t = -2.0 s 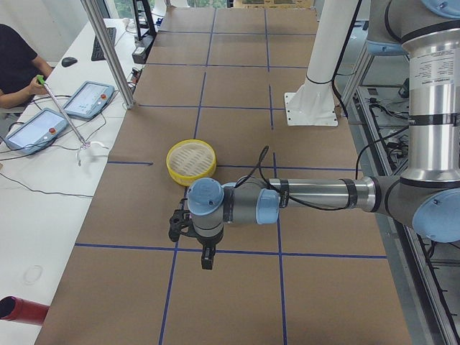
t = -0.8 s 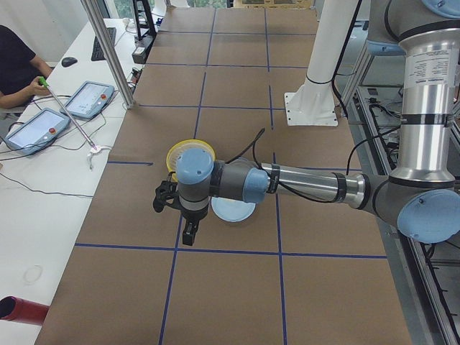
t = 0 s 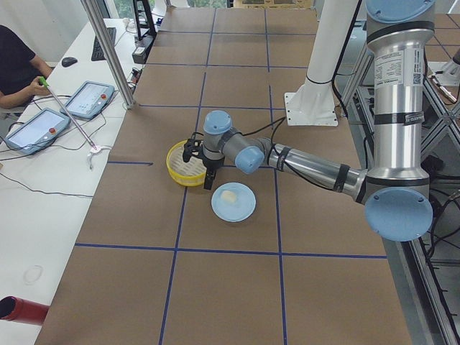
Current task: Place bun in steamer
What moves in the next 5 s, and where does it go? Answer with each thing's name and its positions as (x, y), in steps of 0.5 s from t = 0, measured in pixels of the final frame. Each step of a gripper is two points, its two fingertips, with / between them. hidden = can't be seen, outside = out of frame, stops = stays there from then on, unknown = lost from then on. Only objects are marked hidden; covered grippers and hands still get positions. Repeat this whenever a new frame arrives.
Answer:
pale cream bun: (229, 196) (229, 196) (229, 196) (229, 196) (229, 196) (229, 196) (229, 196) (229, 194) (231, 187) (219, 170) (198, 147)
black robot gripper: (207, 189)/(211, 180) (213, 194)/(216, 185) (219, 199)/(221, 190) (223, 203)/(225, 194) (225, 206)/(227, 196) (226, 204)/(227, 196) (226, 202)/(228, 195) (227, 198)/(229, 193) (231, 191)/(232, 186) (218, 175)/(219, 169) (198, 151)/(197, 146)

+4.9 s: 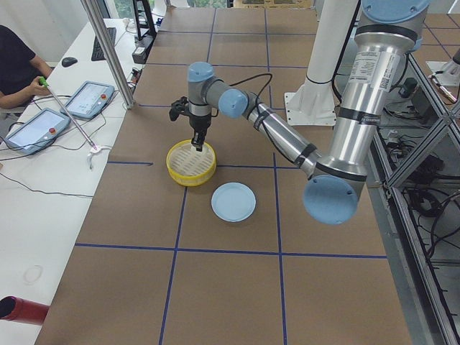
pale cream bun: (199, 147) (192, 148) (188, 149) (190, 152) (193, 155) (195, 157) (195, 157) hidden hidden hidden hidden
black robot gripper: (199, 151)/(198, 146) (193, 152)/(190, 146) (188, 153)/(185, 147) (188, 156)/(185, 150) (188, 158)/(185, 152) (188, 159)/(185, 153) (188, 155)/(185, 150) (185, 196)/(186, 189) (182, 236)/(187, 229) (190, 253)/(194, 244) (199, 264)/(202, 254)

